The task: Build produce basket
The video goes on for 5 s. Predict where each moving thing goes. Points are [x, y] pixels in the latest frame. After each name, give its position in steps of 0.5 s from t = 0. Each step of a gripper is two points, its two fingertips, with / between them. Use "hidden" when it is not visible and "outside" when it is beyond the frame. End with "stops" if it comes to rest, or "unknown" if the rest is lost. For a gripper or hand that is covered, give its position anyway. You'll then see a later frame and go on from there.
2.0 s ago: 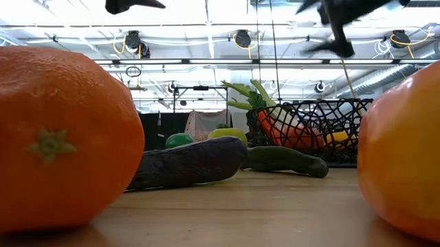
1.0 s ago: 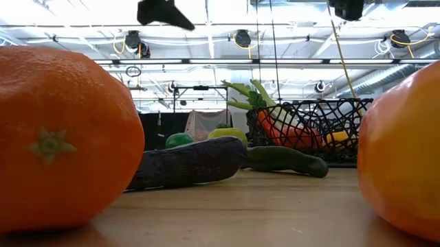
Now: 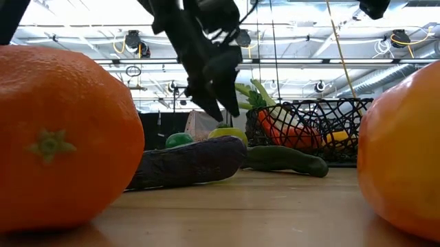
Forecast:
robot's left gripper: [222, 121]/[237, 116] [219, 141]/[235, 139] [214, 139]/[225, 135] [205, 43]/[218, 21] outside outside outside outside outside outside outside
robot's right gripper: outside outside/[330, 1] outside outside/[290, 11] outside/[261, 2] outside outside outside outside outside outside

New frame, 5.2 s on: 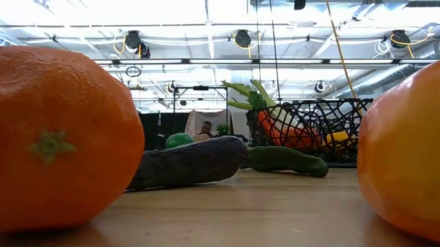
yellow-green apple: hidden hidden hidden hidden hidden hidden hidden [289, 1] [306, 38] [330, 81] [322, 107]
robot's left gripper: outside outside outside outside outside outside outside [201, 24]/outside [176, 57]/[198, 33] [185, 55]/[205, 32] [188, 51]/[207, 25]
robot's right gripper: outside outside outside outside outside outside outside outside [298, 23]/[308, 44] [323, 78]/[338, 86] [311, 106]/[328, 111]

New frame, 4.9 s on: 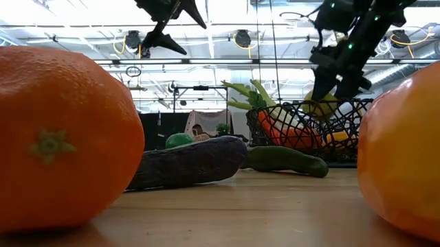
yellow-green apple: [320, 105] [332, 117] [344, 130] [349, 134] stops
green lime: [180, 145] [180, 145] [180, 145] [180, 145] [180, 145] [180, 145] [180, 145] [177, 145] [188, 130] [192, 47] [190, 3]
robot's left gripper: [187, 53]/[206, 28] [190, 47]/[206, 17] [173, 66]/[195, 43] [168, 72]/[194, 54] [161, 103]/[190, 95] [161, 123]/[192, 117] [165, 142]/[195, 139] [169, 148]/[194, 145] [181, 131]/[200, 119] [187, 55]/[200, 34] [186, 9]/outside
robot's right gripper: [312, 102]/[329, 108] [305, 95]/[326, 105] [292, 36]/[307, 66] [289, 19]/[299, 53] outside/[316, 35] outside/[327, 19] outside/[324, 29] [302, 1]/[308, 40] [293, 0]/[300, 36] outside/[296, 32] outside/[293, 18]

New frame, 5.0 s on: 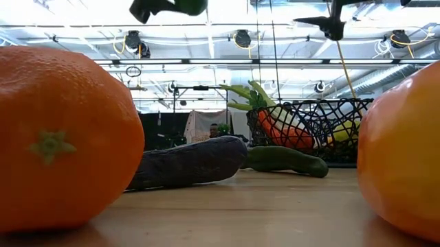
green lime: [190, 3] hidden hidden hidden hidden hidden [206, 2] [223, 5] [216, 12] [198, 31] [196, 36]
robot's left gripper: [186, 9]/outside outside outside outside outside outside [206, 10]/outside [220, 17]/outside [221, 9]/outside [196, 42]/[194, 30] [199, 41]/[198, 30]
robot's right gripper: outside/[293, 18] outside/[295, 9] outside/[295, 9] outside/[295, 17] outside/[293, 28] [283, 2]/[290, 35] outside/[292, 21] outside/[290, 27] [273, 6]/[284, 39] [262, 11]/[273, 42] [238, 19]/[247, 52]

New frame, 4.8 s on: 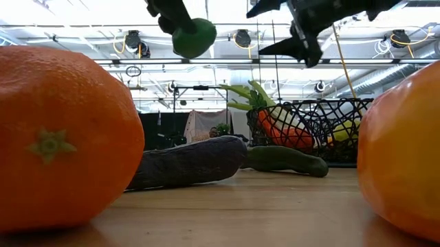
yellow-green apple: [349, 134] [349, 134] [349, 134] [349, 134] [349, 134] [349, 134] [349, 134] [351, 134] [352, 134] [355, 134] [358, 134]
green lime: [194, 38] [200, 34] [208, 37] [213, 37] [239, 38] [279, 45] [312, 75] [328, 108] [327, 118] [326, 126] [330, 135]
robot's left gripper: [195, 44]/[194, 33] [202, 39]/[203, 27] [210, 41]/[213, 30] [214, 43]/[217, 31] [190, 11]/outside [159, 15]/outside [144, 23]/[148, 5] [149, 35]/[157, 19] [160, 25]/[171, 7] [159, 27]/[167, 11] [154, 23]/[156, 7]
robot's right gripper: [248, 19]/[260, 51] [221, 13]/[230, 48] [210, 21]/[220, 53] [212, 26]/[221, 53] [230, 16]/[239, 42] [273, 31]/[288, 52] [301, 63]/[323, 80] [318, 100]/[340, 111] [313, 103]/[333, 114] [308, 79]/[333, 99] [295, 7]/[313, 37]

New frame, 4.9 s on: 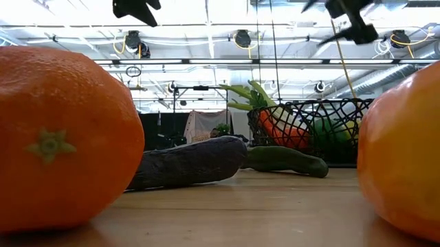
orange-red mango: [414, 151] [414, 151] [414, 151] [414, 151] [414, 151] [413, 151] [412, 151] [404, 145] hidden hidden hidden
robot's left gripper: [156, 25]/[159, 9] [132, 8]/outside outside [100, 9]/outside [95, 10]/outside [95, 10]/outside [97, 11]/outside [106, 13]/outside [118, 11]/outside [137, 5]/outside outside
robot's right gripper: [299, 17]/[317, 45] outside outside outside outside/[375, 19] outside/[330, 101] outside/[330, 125] outside/[353, 137] outside outside outside

